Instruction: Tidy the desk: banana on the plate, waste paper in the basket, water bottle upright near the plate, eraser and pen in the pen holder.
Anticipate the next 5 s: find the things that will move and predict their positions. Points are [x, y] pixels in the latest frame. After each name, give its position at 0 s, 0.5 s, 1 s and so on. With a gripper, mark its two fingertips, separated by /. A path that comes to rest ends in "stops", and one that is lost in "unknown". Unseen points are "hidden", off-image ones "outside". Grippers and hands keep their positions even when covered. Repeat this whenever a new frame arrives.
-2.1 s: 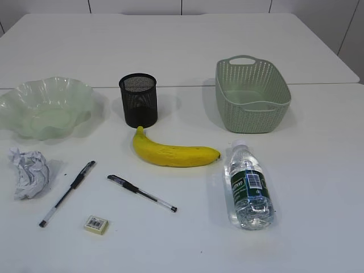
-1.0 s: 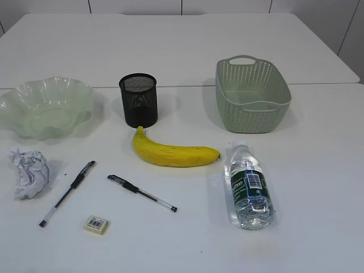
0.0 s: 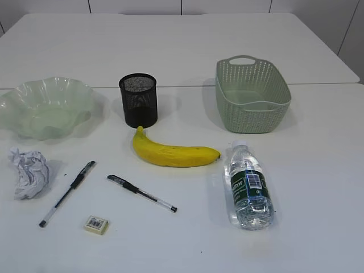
robot's left gripper: outside outside outside outside/[16, 9] outside/[117, 11] [156, 84]/[166, 101] [163, 105]/[169, 124] [171, 126]/[172, 145] [173, 131]/[173, 153] [174, 134]/[171, 156] [174, 144]/[172, 166]

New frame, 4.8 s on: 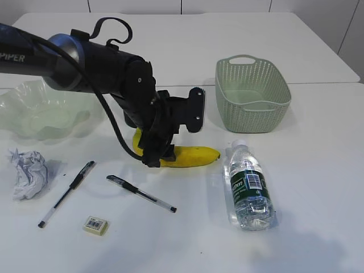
yellow banana: [172, 153] [172, 153] [173, 153] [174, 142] [168, 110] [132, 84] [77, 71] [65, 74] [53, 76] [48, 83] [49, 90]
robot's left gripper: [174, 135]/[172, 157] [175, 147]/[173, 169] [175, 151]/[174, 164] [175, 142]/[175, 153] [174, 102]/[176, 114] [133, 81]/[140, 89] [75, 55]/[85, 57] [46, 44]/[57, 46] [49, 65]/[60, 66] [55, 77]/[65, 78] [57, 84]/[67, 85]

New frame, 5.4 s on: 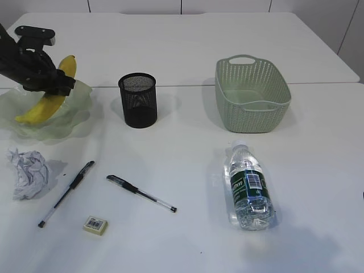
yellow banana: [50, 96] [51, 98] [68, 110] stops
robot's left gripper: [57, 88]/[68, 89] [56, 88]/[70, 91] [51, 77]/[68, 80] [31, 71]/[49, 73] [2, 74]/[22, 73] outside outside/[13, 123] [7, 161]/[36, 148] outside/[19, 145] outside/[21, 149] outside/[19, 155]

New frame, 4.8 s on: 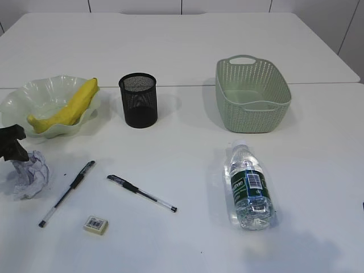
crumpled white paper: [30, 174] [27, 172] [24, 172] [20, 177] [15, 179] [16, 177] [14, 164] [25, 145] [36, 125] [73, 123] [113, 123]
robot's left gripper: outside/[23, 156] [1, 160]/[15, 153] [3, 155]/[10, 151] [3, 155]/[11, 151] [6, 154]/[7, 153] [8, 156]/[8, 156] [1, 138]/[2, 138] outside [18, 83]/[18, 83] [76, 79]/[76, 78] [108, 82]/[108, 82]
robot's right gripper: outside outside outside outside outside outside outside outside outside outside [361, 213]/outside

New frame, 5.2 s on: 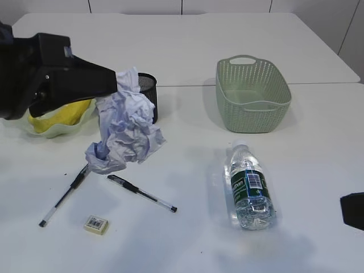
crumpled white paper: [125, 123] [125, 120] [125, 117] [126, 116] [126, 115] [124, 111] [123, 109] [123, 109] [121, 108] stops
robot's left gripper: [108, 81]/[108, 81] [107, 76]/[107, 76] [107, 76]/[107, 76] [107, 76]/[107, 76] [108, 74]/[108, 74] [107, 70]/[107, 70] [106, 68]/[106, 68] [106, 68]/[106, 68] [106, 68]/[106, 68] [106, 67]/[106, 67] [102, 70]/[111, 64]
robot's right gripper: [347, 212]/outside [277, 172]/[296, 158] [237, 140]/[254, 131] [204, 132]/[224, 122] [172, 111]/[193, 103] [138, 132]/[161, 117] [133, 135]/[155, 119] [119, 127]/[142, 113] [127, 120]/[135, 117] [129, 119]/[131, 118] [128, 118]/[130, 117]

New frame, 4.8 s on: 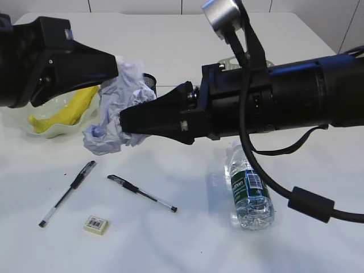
crumpled white paper: [120, 109] [118, 110] [95, 129] [98, 122] [122, 130] [165, 143] [230, 105] [253, 66] [253, 61] [251, 74] [256, 81]
robot's left gripper: [103, 69]/[109, 65] [95, 65]/[112, 55] [48, 78]/[69, 75] outside outside outside outside outside outside outside outside
robot's right gripper: [129, 119]/[130, 118] [127, 118]/[129, 117] [108, 132]/[110, 130] [108, 132]/[110, 131] [120, 127]/[123, 126] [163, 140]/[165, 140] [236, 124]/[238, 124] [260, 68]/[262, 68] [257, 59]/[259, 59] [255, 81]/[257, 81] [257, 86]/[269, 84]

